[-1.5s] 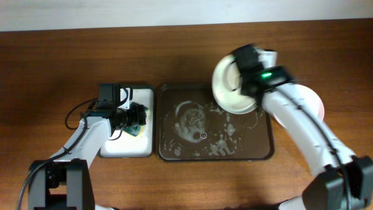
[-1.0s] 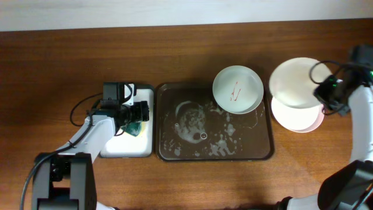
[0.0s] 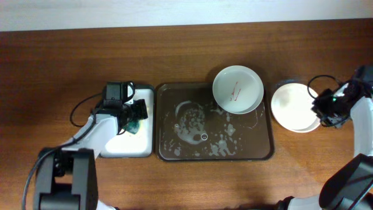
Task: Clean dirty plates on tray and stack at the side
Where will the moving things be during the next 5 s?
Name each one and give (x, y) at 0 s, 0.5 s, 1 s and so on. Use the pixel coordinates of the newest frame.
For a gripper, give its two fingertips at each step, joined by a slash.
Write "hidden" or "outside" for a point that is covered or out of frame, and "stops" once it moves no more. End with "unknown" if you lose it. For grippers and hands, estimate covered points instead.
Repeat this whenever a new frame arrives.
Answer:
green and yellow sponge: (133, 121) (132, 125) (132, 129) (131, 133) (130, 138) (130, 141) (132, 134) (133, 128) stops
robot's left gripper: (130, 111)/(146, 108) (126, 132)/(144, 129) (131, 108)/(139, 106) (124, 124)/(145, 120) (120, 131)/(145, 127) (119, 139)/(144, 136) (130, 141)/(133, 141) (128, 125)/(138, 123) (123, 139)/(142, 135) (133, 138)/(134, 138) (120, 130)/(139, 126)
robot's right gripper: (312, 109)/(317, 114) (274, 101)/(281, 104) stops

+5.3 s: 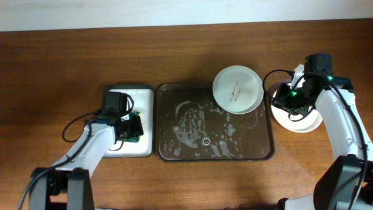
pale green plate: (238, 89) (238, 89) (238, 89) (238, 89) (238, 89) (231, 101) (221, 114) (212, 121) stops
green and yellow sponge: (133, 127) (133, 125) (133, 125) (133, 125) (133, 125) (133, 125) (133, 125) (133, 125) (132, 120) (130, 108) (130, 102)
robot's left gripper: (122, 132)/(139, 128) (133, 127)/(133, 127) (133, 128)/(133, 128) (132, 128)/(133, 128) (132, 128)/(133, 128) (132, 128)/(133, 128) (127, 129)/(138, 126) (126, 122)/(139, 119) (132, 125)/(132, 125) (128, 107)/(128, 107) (127, 102)/(127, 102)
robot's right gripper: (272, 103)/(278, 106) (272, 95)/(278, 97) (263, 78)/(270, 79) (258, 80)/(266, 80) (257, 89)/(264, 89) (254, 99)/(255, 99) (241, 116)/(241, 116) (235, 119)/(236, 119) stops

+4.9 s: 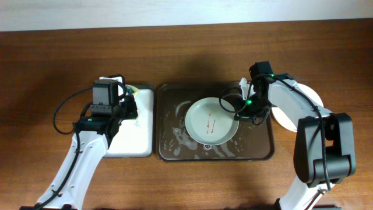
pale green plate: (212, 121) (212, 121) (212, 121) (212, 122) (201, 124) (199, 125) stops
green and yellow sponge: (130, 102) (131, 99) (132, 95) (132, 95) (153, 102) (175, 111) (196, 120) (199, 123) (192, 125) stops
robot's left gripper: (128, 102)/(128, 102) (127, 96)/(127, 96) (128, 94)/(128, 94) (128, 95)/(128, 95) (146, 100)/(146, 100) (188, 111)/(188, 111) (198, 120)/(198, 120) (198, 120)/(198, 120) (189, 124)/(189, 124) (192, 120)/(192, 120) (197, 126)/(197, 126)
robot's right gripper: (236, 119)/(236, 119) (236, 119)/(236, 119) (236, 119)/(236, 119) (236, 119)/(236, 119) (225, 121)/(225, 121) (221, 123)/(221, 123) stops

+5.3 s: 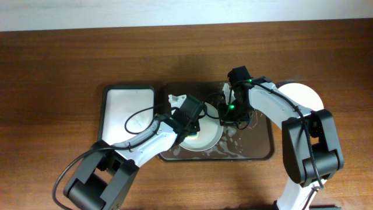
green and yellow sponge: (189, 124) (186, 118) (195, 123) (192, 124) (188, 120) (199, 127) (193, 124) (181, 114) (194, 122) (202, 133) (191, 126)
robot's left gripper: (187, 122)/(187, 122) (172, 110)/(172, 110) (194, 120)/(194, 120) (186, 124)/(186, 124) (175, 109)/(175, 109) (200, 127)/(200, 127) (185, 123)/(185, 123) (168, 109)/(168, 109) (199, 121)/(199, 121) (200, 133)/(200, 133) (184, 126)/(184, 126)

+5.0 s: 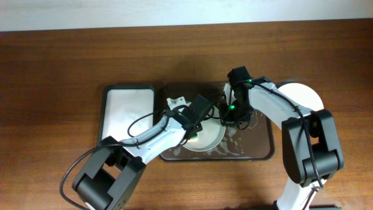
pale green plate: (199, 127) (197, 125) (197, 125) (200, 122) (213, 113) (237, 100) (238, 87) (263, 86) (293, 95) (297, 107) (298, 106)
green and yellow sponge: (191, 126) (172, 113) (134, 110) (136, 113) stops
robot's left gripper: (184, 126)/(184, 126) (165, 110)/(165, 110) (131, 108)/(131, 108) (130, 115)/(144, 112) (121, 110)/(147, 104) (120, 112)/(147, 106) (120, 112)/(147, 106) (120, 112)/(147, 106) (120, 112)/(147, 106) (120, 112)/(147, 106) (120, 129)/(147, 123)
robot's right gripper: (223, 125)/(223, 125) (222, 125)/(222, 126) (220, 123)/(224, 123) (222, 120)/(222, 120) (240, 101)/(240, 101) (272, 89)/(272, 89) (252, 83)/(252, 83) (284, 87)/(284, 87) (330, 111)/(330, 111) (296, 100)/(309, 111) (246, 115)/(272, 119)

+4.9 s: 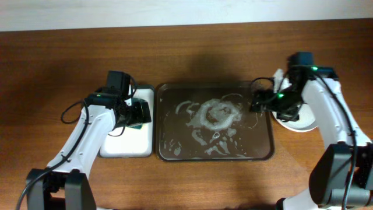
robot's left gripper: (121, 124)/(148, 118) (113, 134)/(142, 127) (106, 141)/(136, 136) (106, 141)/(136, 136) (106, 141)/(136, 136) (106, 141)/(136, 136) (106, 141)/(136, 136) (106, 141)/(136, 136) (97, 138)/(128, 133) (95, 130)/(127, 130) (98, 133)/(130, 133)
robot's right gripper: (250, 111)/(275, 117) (244, 116)/(273, 114) (256, 129)/(287, 126) (256, 130)/(288, 126) (260, 128)/(292, 122) (255, 127)/(285, 122) (253, 130)/(282, 125) stops

